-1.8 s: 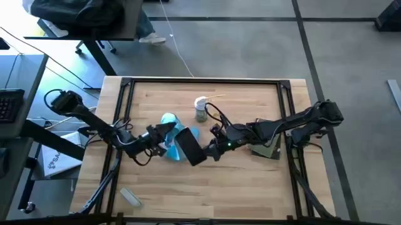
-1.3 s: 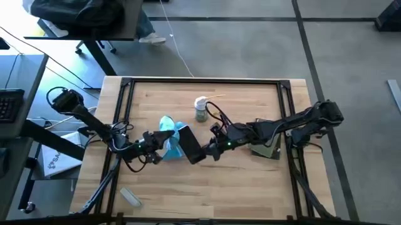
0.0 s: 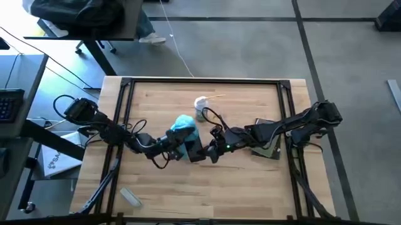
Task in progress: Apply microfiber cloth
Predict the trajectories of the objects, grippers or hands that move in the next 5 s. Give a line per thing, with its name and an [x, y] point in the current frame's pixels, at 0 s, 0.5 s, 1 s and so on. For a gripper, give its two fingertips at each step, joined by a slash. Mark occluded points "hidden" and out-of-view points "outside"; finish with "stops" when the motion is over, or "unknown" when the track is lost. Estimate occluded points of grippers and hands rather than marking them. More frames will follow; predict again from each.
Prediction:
smartphone in pink case: [194, 145] [194, 146] [195, 144] [198, 147] [196, 144] [195, 142] [194, 139] [193, 135] stops
blue microfiber cloth: [185, 135] [186, 141] [189, 137] [192, 138] [189, 138] [184, 138] [183, 139] [186, 141] [188, 143] [189, 146] [188, 150]
left gripper: [194, 128]/[194, 131] [194, 128]/[193, 131] [200, 147]/[199, 149] [204, 150]/[204, 153] [201, 149]/[201, 151] [196, 147]/[196, 150] [194, 146]/[193, 149] [194, 145]/[193, 147] [194, 144]/[194, 146] [192, 149]/[191, 151] [187, 155]/[187, 157]
right gripper: [196, 152]/[197, 154] [196, 154]/[197, 156] [197, 152]/[198, 154] [199, 154]/[200, 157] [197, 153]/[199, 155] [196, 151]/[198, 154] [196, 148]/[197, 151] [196, 144]/[197, 147] stops

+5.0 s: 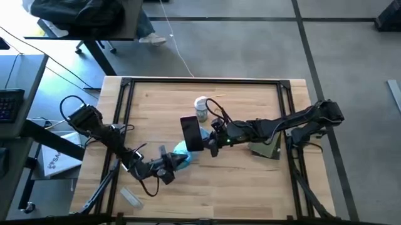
smartphone in pink case: [192, 134] [192, 133] [193, 131] [193, 129] [193, 126] [193, 122] [194, 123] [196, 124] [200, 124] [195, 133] [195, 138]
left gripper: [187, 155]/[187, 157] [186, 144]/[186, 146] [193, 143]/[193, 146] [194, 140]/[194, 142] [198, 140]/[198, 142] [200, 141]/[200, 143] [197, 137]/[197, 140] [192, 134]/[192, 136] [175, 128]/[175, 130] [175, 134]/[174, 137] [176, 133]/[175, 136]
right gripper: [197, 142]/[198, 144] [197, 141]/[198, 144] [196, 140]/[197, 142] [196, 138]/[197, 140] [195, 135]/[196, 137] [195, 132]/[196, 135] [195, 133]/[197, 135] [198, 133]/[199, 135] [202, 131]/[203, 133] [203, 128]/[204, 132] [199, 132]/[201, 135]

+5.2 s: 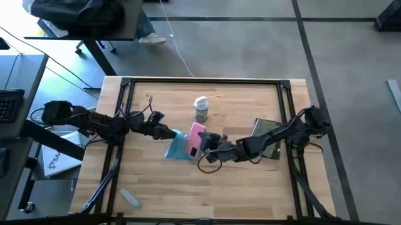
smartphone in pink case: [195, 140] [189, 147] [184, 146] [184, 149] [182, 147] [180, 145] [178, 143] [177, 139] [169, 133] [159, 121] [164, 128]
blue microfiber cloth: [183, 146] [184, 142] [183, 143] [181, 146] [176, 153] stops
left gripper: [177, 133]/[175, 136] [179, 129]/[178, 132] [178, 133]/[175, 137] [173, 129]/[166, 141] [165, 126]/[161, 150] [170, 127]/[169, 142] [173, 131]/[174, 139] [173, 137]/[175, 144] [167, 134]/[169, 137] [159, 123]/[160, 125] [163, 129]/[165, 131]
right gripper: [198, 133]/[200, 136] [190, 139]/[192, 142] [186, 139]/[188, 142] [186, 142]/[188, 145] [184, 138]/[186, 141] [181, 137]/[183, 140] [179, 135]/[181, 138] [179, 132]/[180, 135] [178, 133]/[183, 137] [182, 142]/[187, 135] [183, 143]/[190, 138]

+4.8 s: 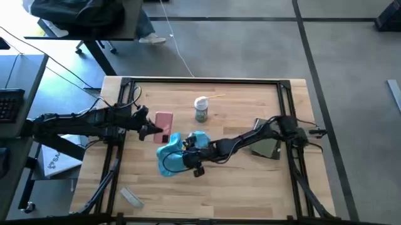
smartphone in pink case: [163, 128] [165, 128] [165, 121] [164, 116] [164, 113] [161, 111] [163, 115] [165, 117] [166, 118] stops
blue microfiber cloth: [177, 154] [177, 153] [182, 136] [178, 134] [176, 132] [174, 131] [189, 121] [193, 119] [186, 122] [183, 123] [184, 126]
left gripper: [162, 129]/[164, 131] [165, 129]/[166, 131] [166, 122]/[167, 124] [166, 119]/[166, 121] [164, 118]/[165, 120] [162, 114]/[161, 116] [164, 117]/[163, 120] [166, 120]/[166, 122] [167, 121]/[167, 123] stops
right gripper: [182, 144]/[191, 137] [184, 142]/[187, 139] [180, 126]/[183, 125] [175, 124]/[178, 122] [172, 121]/[175, 119] [171, 127]/[173, 126] [180, 118]/[182, 116] [182, 115]/[184, 113] [176, 120]/[178, 118] [176, 122]/[178, 120] [177, 124]/[179, 123]

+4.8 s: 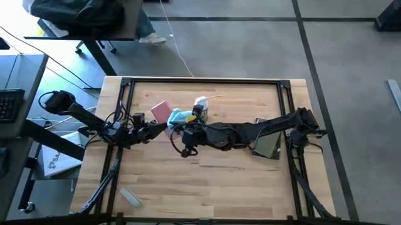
smartphone in pink case: [167, 120] [167, 121] [167, 121] [164, 123] [167, 125] [171, 126] [171, 128] stops
blue microfiber cloth: [184, 122] [184, 131] [185, 141] [184, 150] [189, 145] [183, 145] [186, 143] [191, 140] [197, 137] [194, 141] [194, 142]
left gripper: [168, 123]/[167, 126] [168, 124]/[168, 127] [169, 126]/[168, 128] [166, 126]/[165, 128] [170, 128]/[169, 130] [173, 129]/[171, 132] [173, 131]/[172, 133] stops
right gripper: [178, 122]/[180, 121] [177, 127]/[179, 125] [176, 132]/[177, 130] [176, 140]/[178, 139] [183, 134]/[185, 132] [178, 132]/[180, 130] [179, 133]/[181, 132] [182, 135]/[184, 133] [184, 137]/[187, 135] [180, 139]/[183, 137] [180, 135]/[182, 133]

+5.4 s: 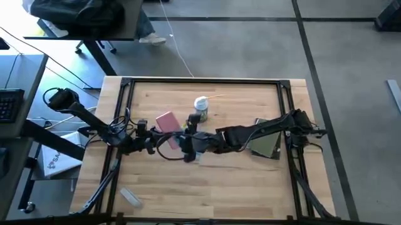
smartphone in pink case: [170, 130] [170, 131] [179, 137] [181, 139] [184, 141] [187, 143] [185, 143] [182, 143] [180, 144] [178, 149] [177, 152]
blue microfiber cloth: [195, 141] [194, 137] [178, 129] [181, 131] [183, 133] [187, 132] [187, 128] [184, 127] [183, 132] [183, 138] [189, 143]
left gripper: [174, 133]/[172, 136] [174, 134]/[173, 137] [179, 141]/[179, 143] [181, 143]/[181, 145] [184, 145]/[183, 147] [186, 147]/[185, 149] [184, 147]/[183, 149] [181, 146]/[180, 149] [180, 147]/[179, 150] [181, 153]/[180, 155] [179, 155]/[177, 157]
right gripper: [180, 132]/[182, 130] [180, 128]/[183, 126] [168, 128]/[170, 126] [171, 127]/[173, 125] [174, 126]/[176, 124] [177, 125]/[180, 123] [180, 126]/[182, 124] [180, 129]/[183, 127] [179, 132]/[181, 130] [177, 134]/[180, 132] [185, 136]/[187, 134]

